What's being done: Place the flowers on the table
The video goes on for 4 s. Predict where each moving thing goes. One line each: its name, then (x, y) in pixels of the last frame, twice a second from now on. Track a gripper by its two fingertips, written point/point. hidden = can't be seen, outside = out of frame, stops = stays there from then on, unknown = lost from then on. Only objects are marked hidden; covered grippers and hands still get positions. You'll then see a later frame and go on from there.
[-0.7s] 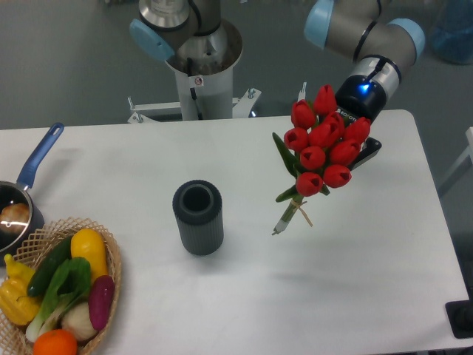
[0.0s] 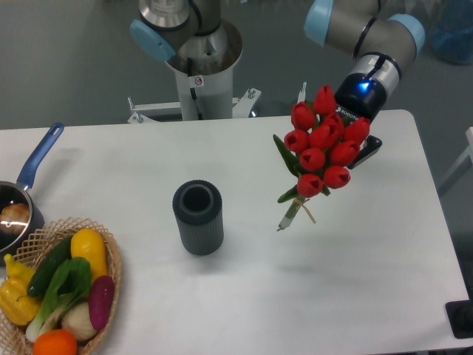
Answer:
red tulip bouquet: (320, 152) (326, 152) (327, 158) (323, 171) (317, 185) (306, 205) (297, 234) (284, 227) (276, 223)
gripper: (324, 179)/(299, 164) (341, 172)/(315, 160) (341, 174)/(316, 164) (334, 182)/(312, 171) (341, 180)/(320, 170) (327, 200)/(309, 188) (328, 208)/(311, 195) (329, 216)/(312, 203) (343, 224)/(308, 201)

